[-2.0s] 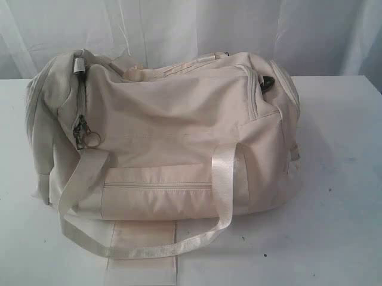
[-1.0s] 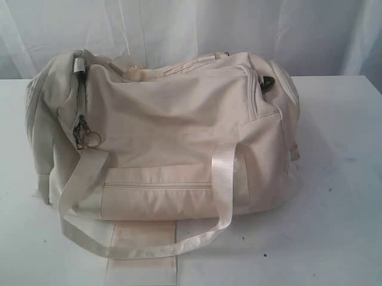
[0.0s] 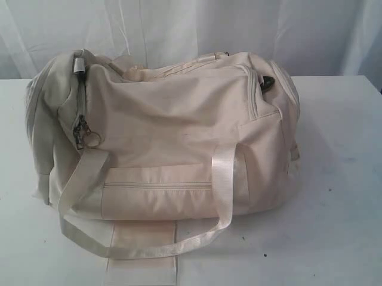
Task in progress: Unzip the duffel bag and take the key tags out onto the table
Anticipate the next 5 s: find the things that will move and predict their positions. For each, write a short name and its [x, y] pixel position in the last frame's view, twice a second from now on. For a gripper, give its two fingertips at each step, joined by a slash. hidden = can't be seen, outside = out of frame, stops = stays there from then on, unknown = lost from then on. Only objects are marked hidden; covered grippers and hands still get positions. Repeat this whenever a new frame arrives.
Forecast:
robot's left gripper: outside outside [27, 135]/[31, 136] [49, 148]/[85, 153] [52, 153]/[89, 152] [68, 160]/[82, 160] [61, 141]/[64, 141] [61, 152]/[64, 152] [64, 155]/[67, 155] [62, 152]/[66, 152] [62, 152]/[66, 152]

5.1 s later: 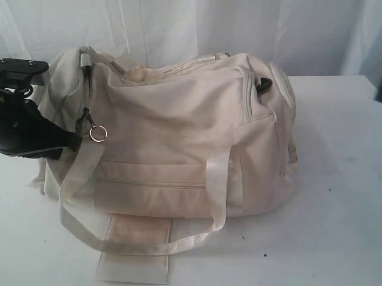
robot's right gripper: [381, 89]/[381, 89] [178, 90]/[178, 90] [107, 122]/[120, 108] [89, 138]/[105, 110] [92, 149]/[104, 124] [98, 142]/[106, 126] [95, 113]/[104, 97] [94, 90]/[104, 74] [91, 65]/[103, 50] [98, 49]/[110, 36] [105, 45]/[117, 33]

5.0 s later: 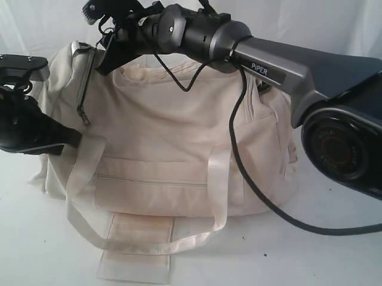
robot's left gripper: [64, 149]/[67, 149] [36, 137]/[74, 138] [59, 102]/[92, 102] [75, 134]/[78, 133] [56, 86]/[75, 87] [69, 89]/[104, 95] [89, 99]/[95, 100] [77, 99]/[83, 101] [76, 105]/[82, 107] [74, 119]/[80, 121] [73, 121]/[80, 122]
robot's right gripper: [105, 45]/[117, 33] [107, 46]/[119, 34] [105, 43]/[117, 31] [104, 43]/[117, 32] [104, 45]/[117, 33] [104, 46]/[117, 34] [104, 46]/[117, 35] [104, 50]/[116, 38] [107, 58]/[120, 47] [102, 37]/[126, 20] [94, 55]/[117, 36]

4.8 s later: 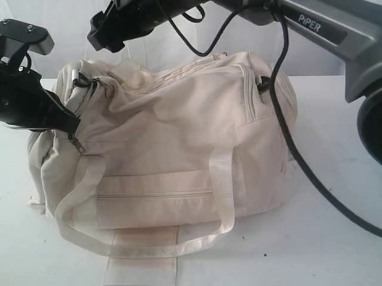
robot's left gripper: [73, 120]/[80, 122] [73, 121]/[79, 123] [73, 121]/[79, 123] [73, 121]/[79, 123] [70, 121]/[76, 123] [69, 123]/[75, 125] [68, 123]/[74, 125] [67, 123]/[74, 125] [68, 117]/[74, 119] [34, 125]/[40, 128] [35, 126]/[41, 129]
robot's right gripper: [92, 43]/[120, 23] [104, 47]/[124, 29] [153, 69]/[157, 58] [123, 76]/[128, 65] [160, 82]/[161, 79] [126, 85]/[126, 83] [109, 98]/[115, 80] [92, 95]/[97, 82] [103, 76]/[104, 75] [106, 90]/[110, 81] [98, 87]/[109, 68]

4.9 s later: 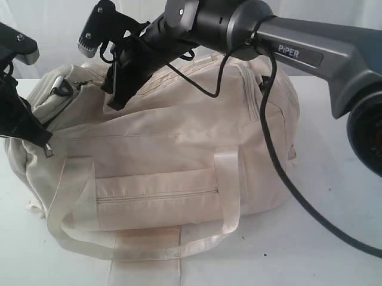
robot's left gripper: [33, 126]/[40, 129] [41, 126]/[47, 129] [42, 126]/[49, 129] [42, 126]/[49, 129] [43, 126]/[49, 129] [43, 127]/[50, 129] [73, 133]/[79, 136] [63, 137]/[69, 139] stops
robot's right gripper: [104, 91]/[114, 72] [76, 84]/[87, 64] [75, 85]/[82, 72] [84, 83]/[84, 83] [103, 69]/[103, 69] [133, 56]/[133, 56] [112, 59]/[112, 59] [88, 80]/[108, 72] [74, 97]/[98, 90] [81, 96]/[95, 93] [94, 64]/[97, 64]

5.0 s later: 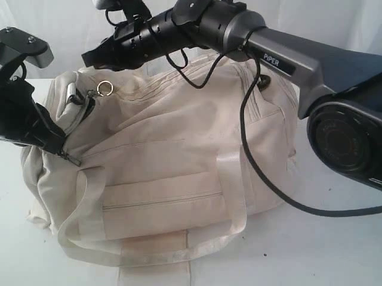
robot's right gripper: [94, 64]/[97, 64] [96, 65]/[107, 63] [87, 89]/[118, 93] [91, 98]/[109, 101] [98, 85]/[105, 86] [88, 85]/[115, 88] [79, 89]/[102, 94] [83, 94]/[95, 96] [102, 81]/[103, 81] [107, 63]/[108, 63] [114, 60]/[115, 60]

